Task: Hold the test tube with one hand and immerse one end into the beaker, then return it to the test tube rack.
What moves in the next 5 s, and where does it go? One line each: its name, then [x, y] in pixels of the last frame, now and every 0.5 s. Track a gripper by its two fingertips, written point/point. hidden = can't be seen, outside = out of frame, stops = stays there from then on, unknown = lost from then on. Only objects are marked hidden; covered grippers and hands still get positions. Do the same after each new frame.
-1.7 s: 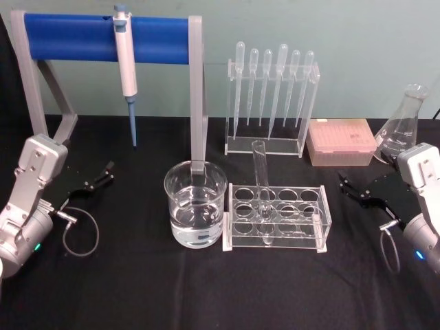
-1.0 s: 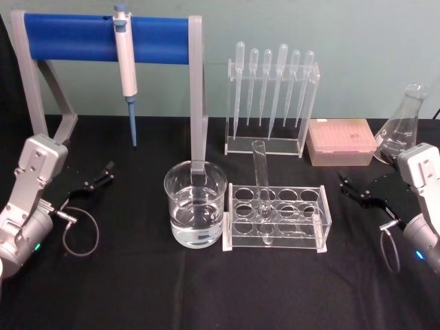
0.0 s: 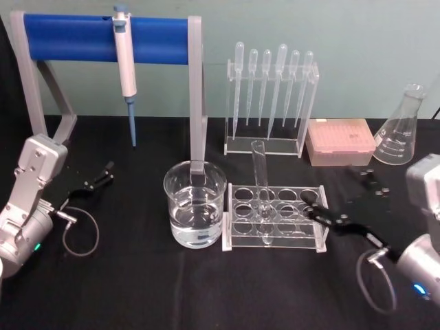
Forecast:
glass test tube: [263, 192] [263, 192] [263, 192] [263, 192] [268, 170] [272, 151] [273, 147] stops
robot's right gripper: [306, 200]/[346, 173] [254, 197]/[286, 170] [244, 187]/[270, 166] [255, 177]/[264, 169] [262, 153]/[270, 147] [268, 130]/[277, 124] stops

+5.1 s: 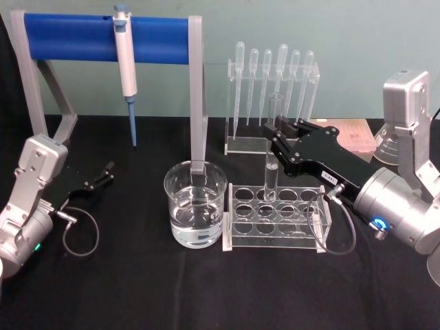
glass test tube: [273, 148] [272, 148] [224, 121] [201, 136] [198, 168] [197, 177] stops
robot's right gripper: [268, 132]/[277, 126] [268, 132]/[276, 126] [220, 96]/[229, 89] [191, 118]/[200, 111] [193, 155]/[201, 149] [191, 163]/[199, 157] stops

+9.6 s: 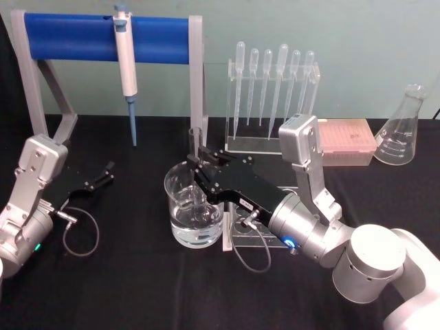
glass test tube: [197, 178] [197, 178] [197, 178] [197, 178] [197, 178] [197, 178] [197, 178] [197, 178] [197, 178] [197, 178] [197, 157]
robot's right gripper: [191, 163]/[199, 156] [191, 163]/[199, 156] [191, 163]/[199, 156] [191, 163]/[199, 156] [191, 163]/[199, 156] [191, 163]/[199, 156] [191, 163]/[199, 156] [191, 163]/[199, 156] [191, 163]/[199, 156] [191, 163]/[199, 156] [189, 144]/[198, 138]

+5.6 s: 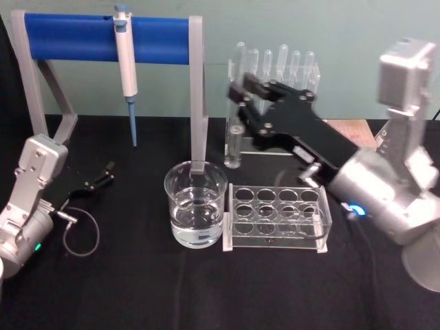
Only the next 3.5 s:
glass test tube: [237, 108] [257, 135] [276, 163] [276, 168] [270, 182] [266, 190] [263, 193] [263, 193]
robot's right gripper: [234, 92]/[244, 85] [286, 130]/[296, 124] [273, 148]/[282, 143] [273, 153]/[282, 148] [264, 167]/[273, 161] [258, 174]/[267, 168] [255, 182]/[276, 168] [304, 208]/[345, 189]

